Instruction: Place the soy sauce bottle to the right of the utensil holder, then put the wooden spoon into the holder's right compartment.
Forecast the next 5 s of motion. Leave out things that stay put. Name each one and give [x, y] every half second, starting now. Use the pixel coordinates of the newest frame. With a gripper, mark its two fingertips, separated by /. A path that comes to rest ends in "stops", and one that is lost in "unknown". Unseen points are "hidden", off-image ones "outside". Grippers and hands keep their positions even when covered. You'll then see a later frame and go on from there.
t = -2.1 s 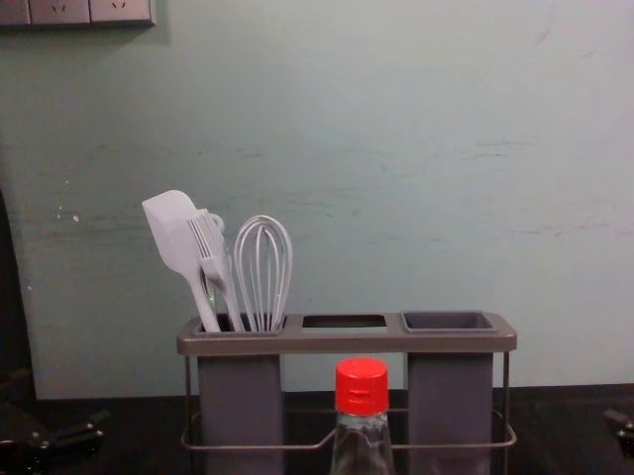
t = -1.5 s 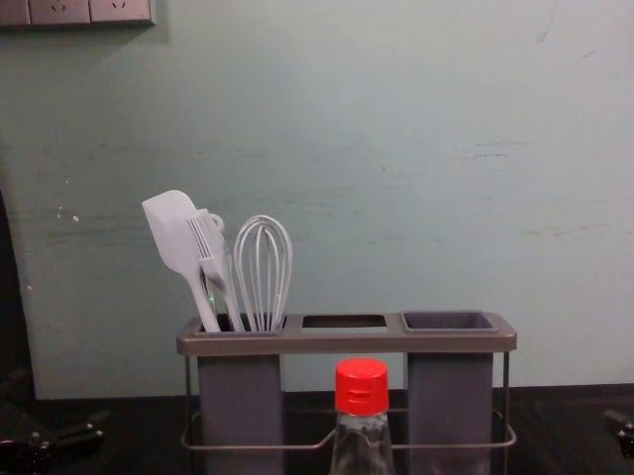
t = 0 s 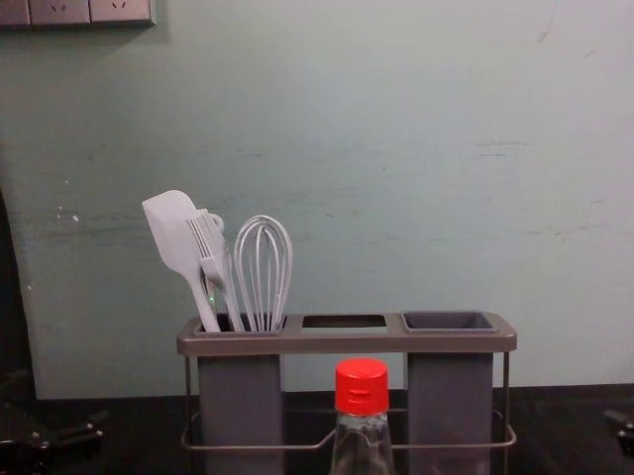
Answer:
robot's right gripper: [614, 423]/outside [632, 386]/outside outside outside [401, 463]/[447, 388] [358, 455]/[410, 387] [326, 426]/[383, 369] [304, 427]/[365, 371] [296, 422]/[358, 364] [296, 419]/[357, 363] [308, 405]/[344, 372]

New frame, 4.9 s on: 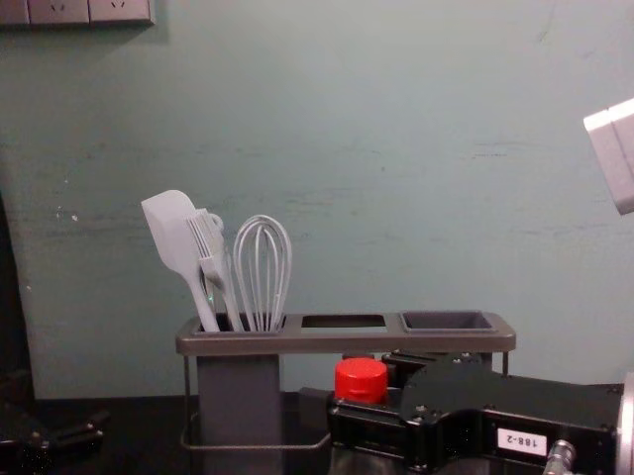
soy sauce bottle with red cap: [362, 420] [362, 420] [391, 414] [585, 397] [616, 394] [594, 392] [570, 390] stops
robot's right gripper: [305, 408]/[347, 370] [315, 400]/[340, 377] [345, 379]/[369, 357] [596, 324]/[616, 307] [594, 319]/[616, 305] [558, 316]/[581, 304] [535, 315]/[558, 305] [530, 322]/[552, 312] [523, 324]/[557, 308] [514, 330]/[570, 303] [533, 300]/[591, 271]

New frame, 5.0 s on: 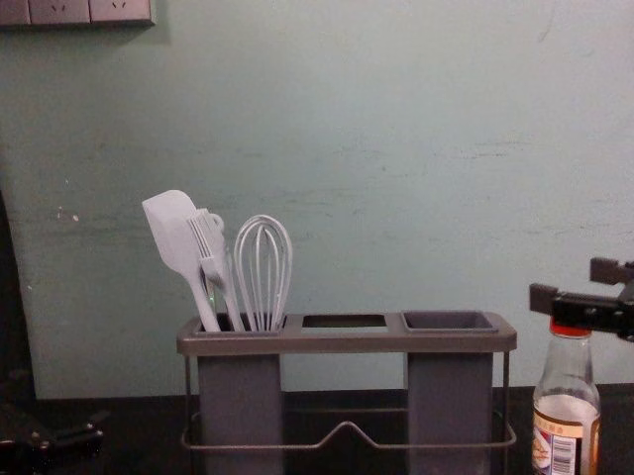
wooden spoon: hidden hidden hidden hidden hidden hidden hidden hidden hidden [477, 445] [502, 360]
robot's right gripper: [533, 300]/[591, 271] [540, 316]/[597, 273] outside/[533, 471] outside outside outside outside outside outside outside [421, 316]/[478, 286]

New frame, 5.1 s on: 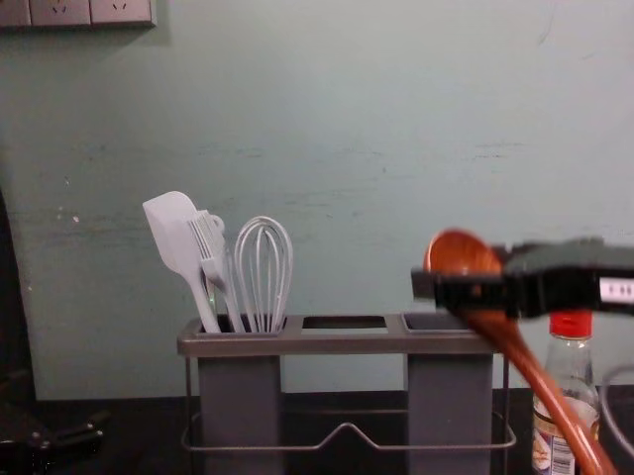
wooden spoon: [508, 338] [498, 215] [459, 160] [434, 159] [425, 183] [421, 212] [417, 240] [428, 283] [434, 307] [434, 308] [425, 310]
robot's right gripper: [421, 285]/[479, 258] [418, 134]/[484, 115] [393, 83]/[460, 66] [377, 94]/[440, 76] [366, 120]/[427, 100] [360, 138]/[420, 117] [360, 181]/[419, 158] [371, 233]/[430, 208] [382, 257]/[440, 232] [377, 260]/[446, 229] [377, 246]/[448, 215]

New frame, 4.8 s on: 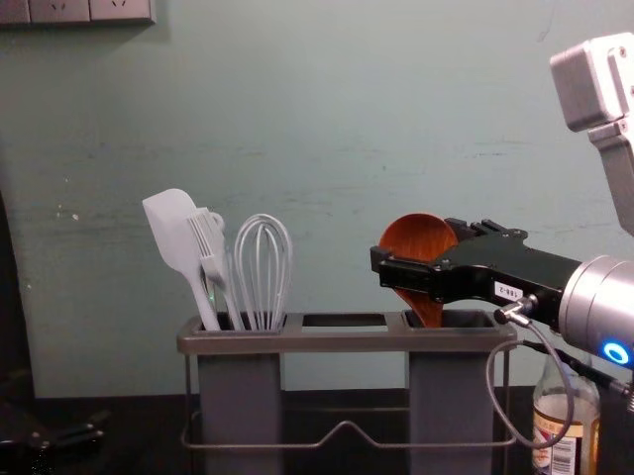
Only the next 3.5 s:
robot's right gripper: [377, 259]/[446, 229] [386, 220]/[461, 190] [438, 238]/[513, 208] [499, 376]/[565, 332] outside/[547, 440] outside/[529, 464] stops

